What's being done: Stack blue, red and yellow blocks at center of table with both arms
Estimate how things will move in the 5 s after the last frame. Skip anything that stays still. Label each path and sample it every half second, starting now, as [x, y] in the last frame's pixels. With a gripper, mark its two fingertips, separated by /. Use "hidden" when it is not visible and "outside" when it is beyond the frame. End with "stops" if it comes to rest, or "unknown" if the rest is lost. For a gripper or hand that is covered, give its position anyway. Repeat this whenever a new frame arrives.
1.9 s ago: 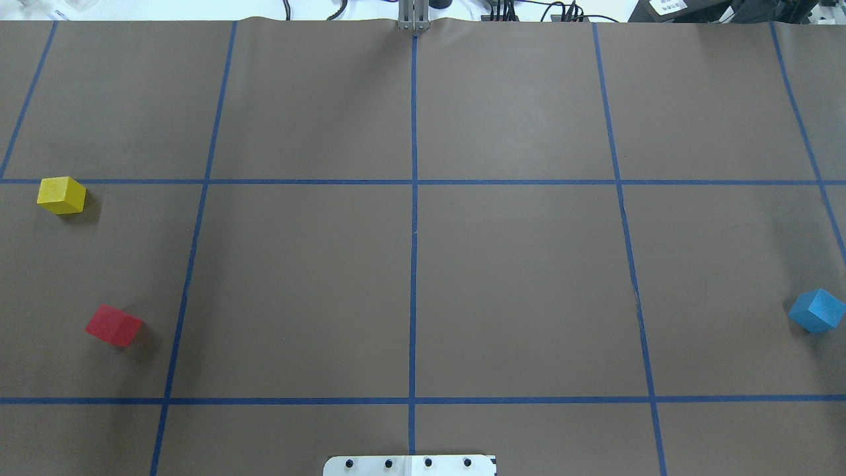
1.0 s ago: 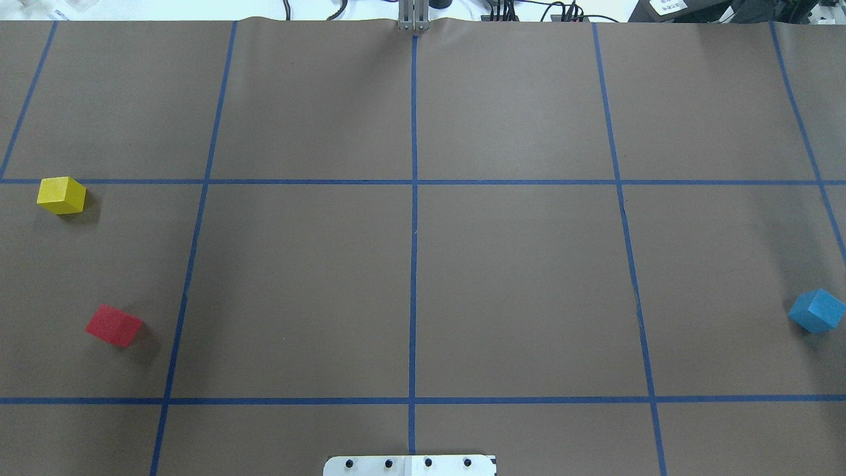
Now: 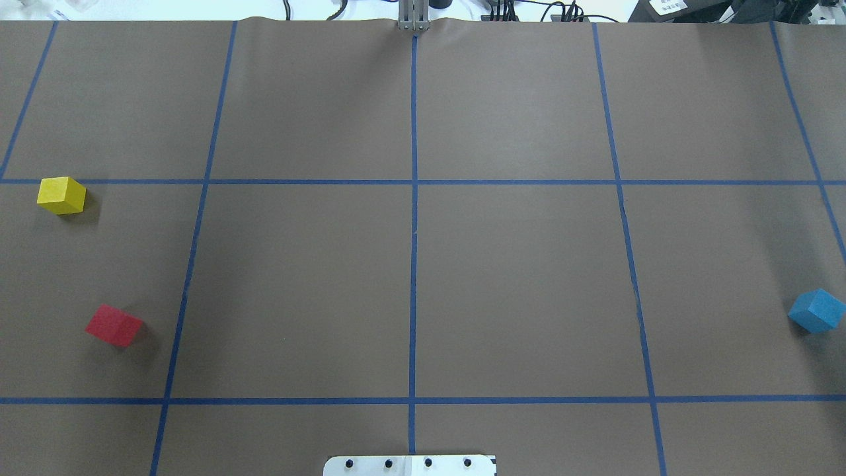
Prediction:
blue block: [817, 311] [817, 311] [817, 311] [817, 311] [815, 310] [812, 308] [809, 307] [768, 276] [695, 228] [566, 208] [445, 213]
robot's right gripper: outside outside outside [840, 305]/outside [827, 321]/outside [810, 332]/[838, 304] [807, 336]/[827, 315] [771, 304]/[788, 287] [684, 246]/[705, 235] [545, 223]/[572, 218] [427, 226]/[455, 227]

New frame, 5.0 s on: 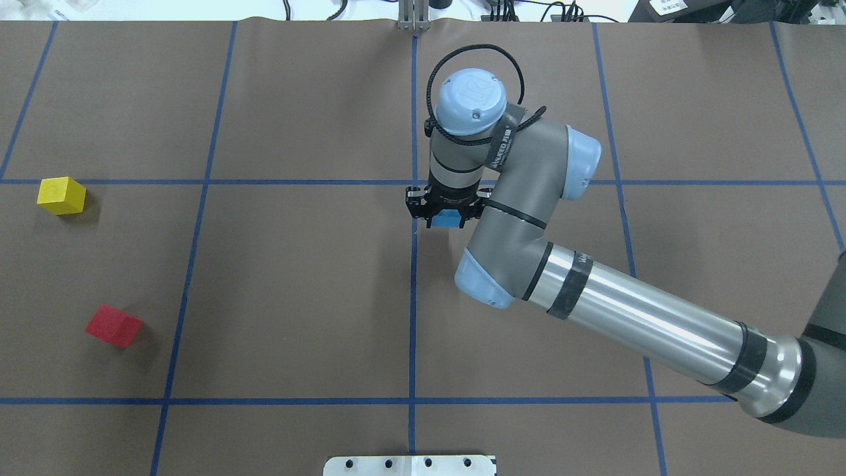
blue block: [447, 212] [423, 224] [416, 226] stops
robot's left gripper: outside outside outside outside outside outside outside/[6, 169] [46, 181]/[88, 195] [83, 246]/[120, 270] [98, 283]/[134, 310] [92, 306]/[127, 333]
robot's right gripper: [432, 225]/[461, 225] [410, 237]/[437, 237] [400, 241]/[433, 240] [393, 203]/[442, 204] [477, 104]/[528, 108] [672, 49]/[719, 42] outside outside outside stops

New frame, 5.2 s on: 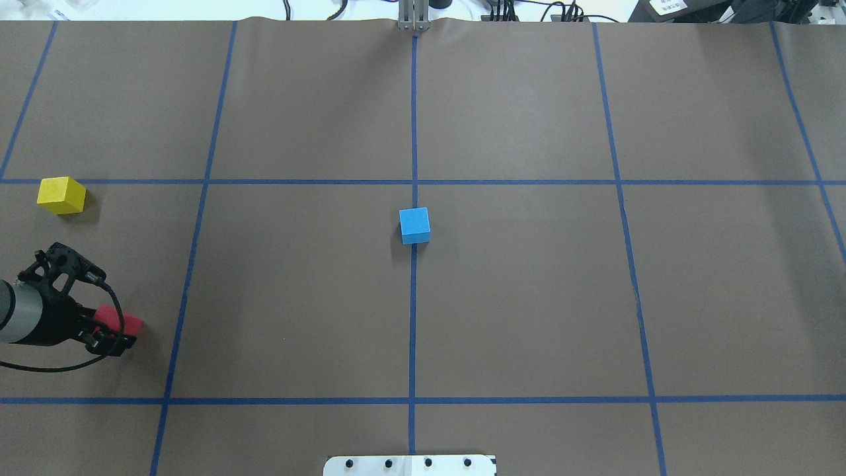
red block: [114, 327] [126, 323] [148, 314] [248, 256] [359, 218] [410, 203] [417, 206] [419, 216] stops
robot's left gripper: [98, 317]/[133, 343] [116, 326]/[137, 341] [137, 311]/[160, 326] [240, 255]/[269, 265] [352, 217]/[383, 221] [400, 203]/[431, 204] [403, 212]/[433, 211] [405, 221]/[434, 220] stops

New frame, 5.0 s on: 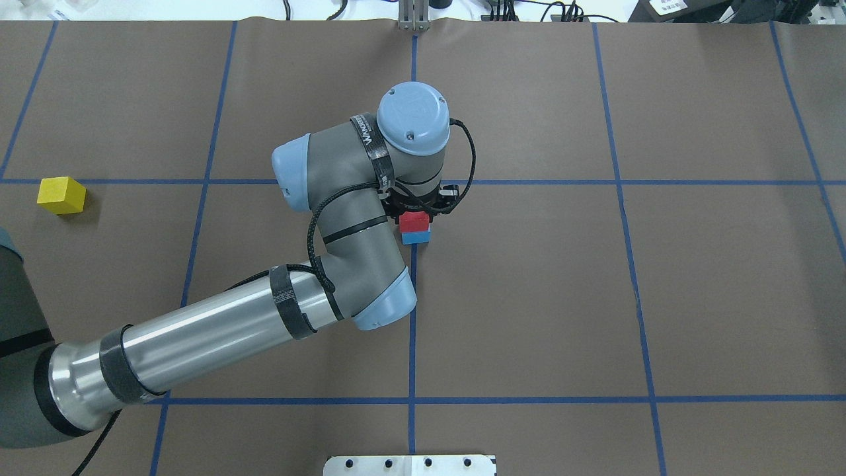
yellow block: [61, 196] [61, 196] [61, 196] [61, 196] [61, 196] [61, 196] [61, 196] [61, 196] [61, 196] [61, 196] [77, 177]
robot's left gripper: [401, 220]/[429, 219] [395, 219]/[432, 217] [393, 208]/[444, 208] [287, 166]/[340, 178] [111, 128]/[157, 153] [18, 154]/[69, 169] [20, 172]/[69, 176] [18, 179]/[67, 181] [31, 188]/[79, 189] [42, 198]/[86, 200] [64, 192]/[90, 194]

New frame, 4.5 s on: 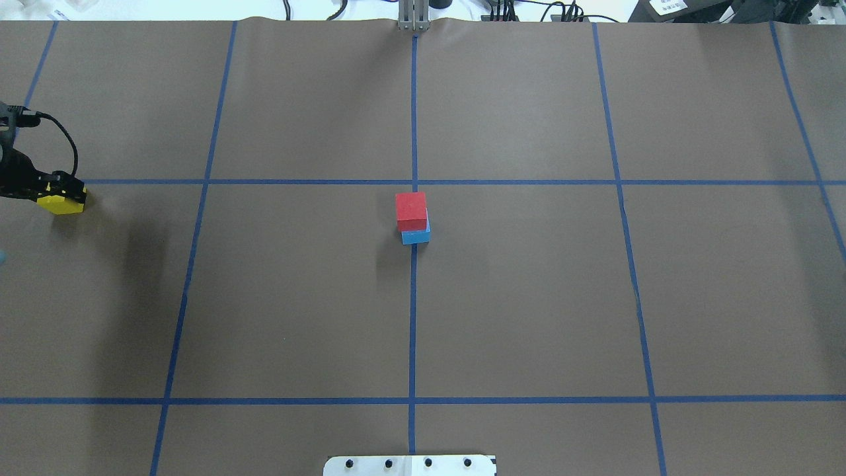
yellow block: [61, 196] [79, 176] [104, 157] [236, 161] [387, 196] [409, 204] stops
robot's left gripper: [43, 199]/[86, 200] [65, 191]/[91, 193] [95, 158]/[124, 160] [229, 165]/[262, 166] [381, 200]/[414, 198] [393, 207]/[425, 206] [397, 206]/[428, 205] [398, 205]/[428, 204] [397, 205]/[427, 203] [396, 204]/[427, 204] [385, 203]/[437, 203]

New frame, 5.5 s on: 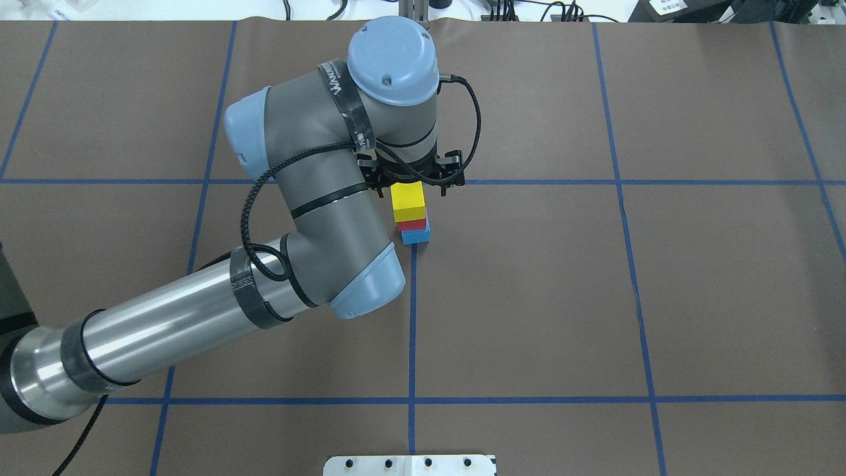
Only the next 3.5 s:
robot's left gripper: [384, 192]/[440, 192] [259, 168]/[321, 180] [11, 113]/[70, 143] outside outside outside outside outside

